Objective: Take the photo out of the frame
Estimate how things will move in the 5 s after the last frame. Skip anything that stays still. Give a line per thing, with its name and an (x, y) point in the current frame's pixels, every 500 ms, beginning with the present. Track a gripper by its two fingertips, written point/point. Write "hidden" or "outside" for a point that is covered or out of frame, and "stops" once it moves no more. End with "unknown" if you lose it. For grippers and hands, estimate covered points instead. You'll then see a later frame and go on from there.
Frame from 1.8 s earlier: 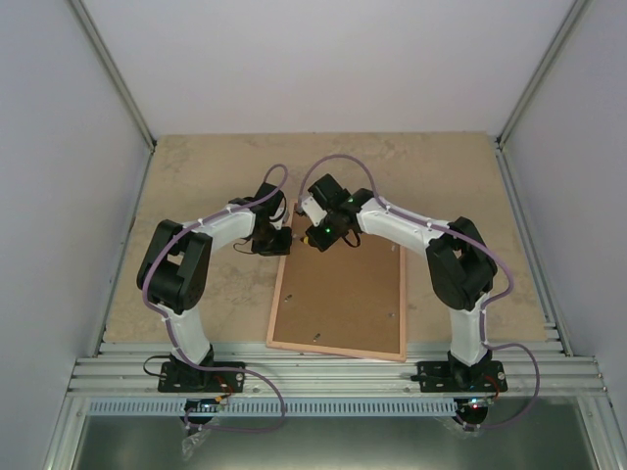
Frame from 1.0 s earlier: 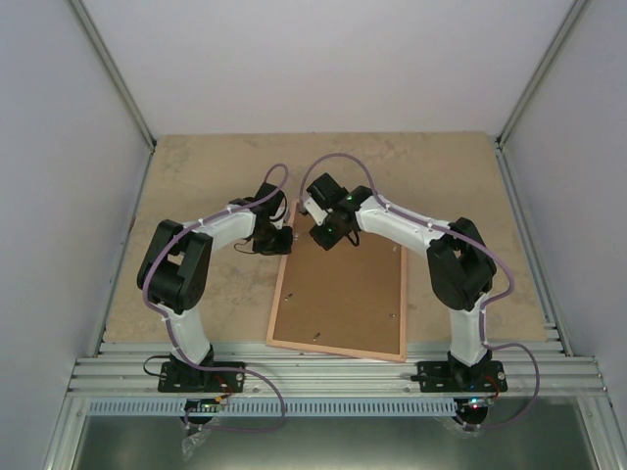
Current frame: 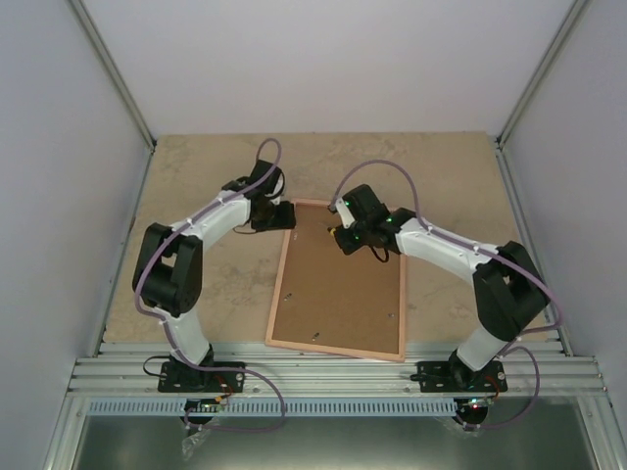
pink picture frame: (343, 277) (343, 277) (343, 277) (334, 275) (335, 275) (335, 275) (335, 275) (335, 275) (340, 269) (356, 241) (358, 243)
brown backing board: (343, 277) (343, 277) (343, 277) (334, 275) (335, 275) (335, 275) (335, 275) (335, 275) (340, 269) (356, 241) (358, 243)
robot's left gripper: (275, 225)/(294, 224) (281, 217)/(299, 216) (288, 217)/(296, 217) (270, 228)/(274, 227) (253, 253)/(256, 249) (246, 251)/(258, 241) (261, 207)/(285, 207) (278, 212)/(298, 219) (284, 214)/(294, 218) (284, 217)/(290, 218) (281, 229)/(286, 229)

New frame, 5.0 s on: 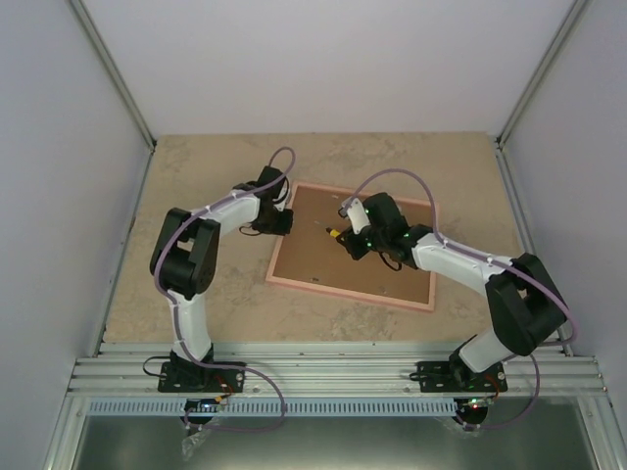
yellow screwdriver: (333, 233) (326, 243) (314, 252) (313, 252) (311, 252) (310, 252) (310, 253) (310, 255) (310, 256) (310, 254) (314, 246)
robot's left gripper: (281, 230)/(286, 231) (284, 245)/(290, 245) (285, 249)/(290, 248) (286, 249)/(291, 248) (286, 249)/(291, 249) (286, 250)/(291, 249) (286, 250)/(291, 249) (283, 256)/(291, 255) (282, 265)/(290, 263) stops
robot's right gripper: (338, 238)/(342, 235) (330, 247)/(334, 244) (317, 255)/(321, 253) (316, 256)/(320, 253) (313, 256)/(317, 253) (312, 255)/(317, 253) (311, 256)/(316, 254) (312, 259)/(316, 258) (313, 259)/(318, 258) (313, 259)/(317, 257) (317, 250)/(322, 249)

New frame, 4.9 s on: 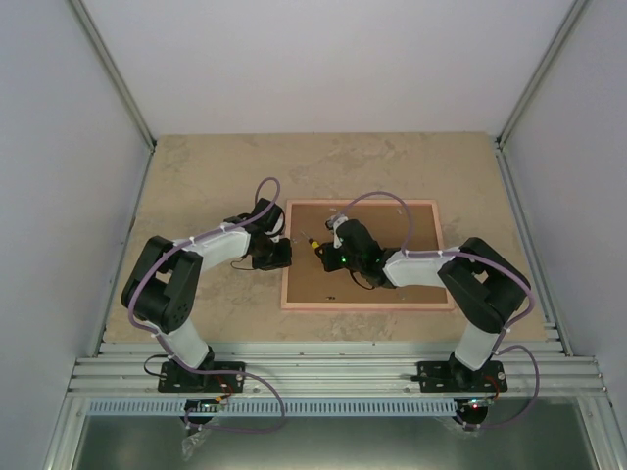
pink picture frame: (364, 254) (364, 254) (364, 254) (364, 254) (364, 254) (363, 253) (349, 257) stops
yellow screwdriver: (315, 246) (308, 250) (308, 255) (308, 254) (311, 250) (329, 229) (354, 223) (381, 217) hidden hidden hidden
brown backing board: (364, 254) (364, 254) (364, 254) (364, 254) (364, 254) (363, 253) (349, 257) stops
robot's left gripper: (285, 265)/(290, 264) (285, 265)/(290, 264) (285, 265)/(290, 264) (285, 265)/(290, 264) (285, 265)/(290, 264) (285, 267)/(290, 265) (275, 281)/(280, 279) (263, 269)/(286, 261) (234, 248)/(264, 237) (228, 241)/(260, 233) (232, 241)/(264, 233)
robot's right gripper: (317, 250)/(322, 249) (310, 254)/(315, 252) (311, 260)/(315, 258) (311, 258)/(315, 257) (313, 255)/(318, 253) (329, 236)/(335, 235) (357, 228)/(363, 227) (381, 223)/(386, 223) (449, 220)/(454, 222) (464, 220)/(469, 222) (460, 216)/(467, 217)

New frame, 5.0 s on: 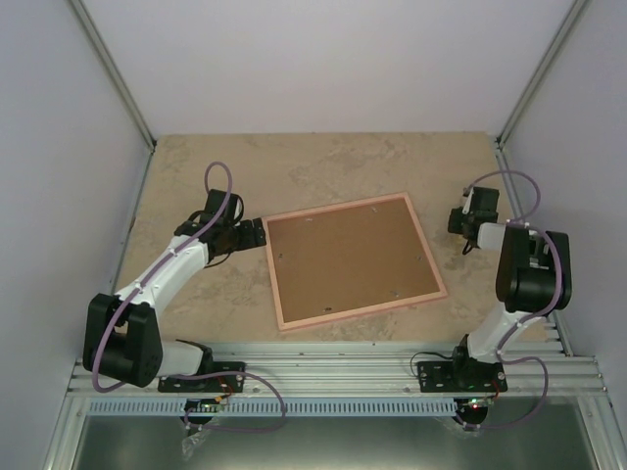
pink picture frame: (349, 258) (349, 258) (349, 258) (349, 258) (349, 258) (352, 256) (343, 250) (332, 238) (328, 230) (327, 228) (328, 223)
brown backing board: (349, 258) (349, 258) (349, 258) (349, 258) (349, 258) (352, 256) (343, 250) (332, 237) (328, 229) (327, 227) (328, 222)
robot's left gripper: (232, 241)/(264, 233) (239, 241)/(270, 233) (250, 263)/(280, 255) (257, 278)/(281, 269) (268, 284)/(284, 279) (277, 280)/(282, 279) (264, 262)/(270, 261) (247, 241)/(252, 241) (247, 235)/(253, 235) (246, 232)/(251, 231) (245, 220)/(251, 220)
robot's right gripper: (458, 217)/(466, 218) (453, 219)/(468, 222) (411, 216)/(433, 218) (372, 242)/(399, 237) (348, 268)/(376, 253) (340, 276)/(366, 258) (329, 278)/(354, 254) (315, 303)/(330, 270) (317, 295)/(329, 265) (317, 277)/(325, 257) (316, 268)/(318, 262)

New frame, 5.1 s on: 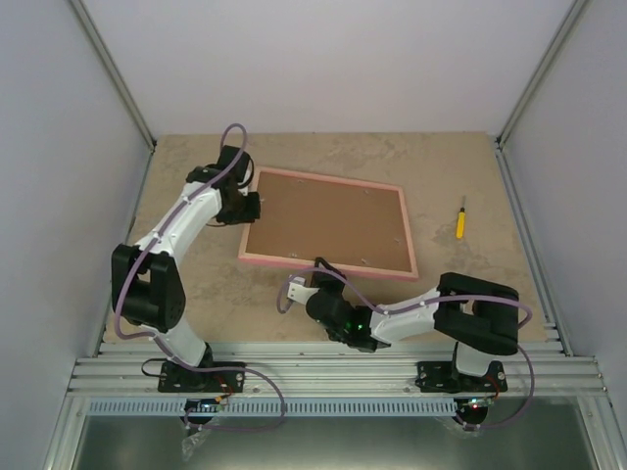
pink picture frame: (328, 222) (327, 226) (323, 217) (334, 194) (348, 200) (351, 241) (352, 250) (368, 254) (376, 260) (379, 264) (379, 264)
sunset photo: hidden hidden hidden hidden (344, 202) (348, 241) (351, 250) (366, 255) (372, 263) stops
white mat board: hidden hidden hidden hidden (344, 202) (348, 241) (351, 250) (366, 255) (372, 262) stops
robot's left gripper: (245, 217)/(251, 217) (214, 175)/(238, 167) (183, 169)/(218, 153) (188, 181)/(223, 164) (211, 203)/(243, 188) (233, 232)/(261, 217) (248, 257)/(273, 241) (264, 261)/(289, 248) (275, 261)/(301, 249) (278, 261)/(304, 250) (285, 255)/(314, 247)
robot's right gripper: (316, 265)/(318, 259) (308, 257)/(310, 250) (300, 224)/(305, 215) (321, 172)/(330, 166) (357, 160)/(365, 160) (387, 196)/(392, 199) (399, 218)/(402, 222) (418, 227)/(421, 230) (425, 234)/(428, 238) (429, 237)/(439, 245) (426, 242)/(445, 248)

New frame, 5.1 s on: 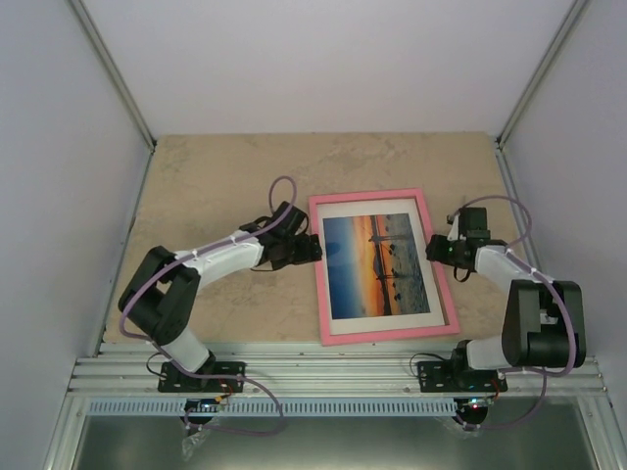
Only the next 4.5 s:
pink picture frame: (379, 264) (379, 264) (377, 261) (377, 253) (374, 245) (349, 234) (310, 229) (279, 226) (264, 217) (262, 219)
robot's left gripper: (292, 259)/(321, 252) (304, 266)/(331, 265) (307, 267)/(323, 267) (313, 265)/(320, 265) (310, 257)/(318, 257) (284, 245)/(292, 245) (238, 238)/(245, 238) (216, 242)/(224, 243) (205, 238)/(212, 238) (190, 236)/(211, 237)
robot's right gripper: (427, 249)/(447, 254) (427, 257)/(443, 260) (428, 257)/(439, 258) (433, 257)/(440, 258) (433, 248)/(441, 249) (408, 235)/(416, 236) (357, 228)/(364, 229) (331, 233)/(341, 234) (344, 239)/(358, 239) (362, 251)/(379, 250)

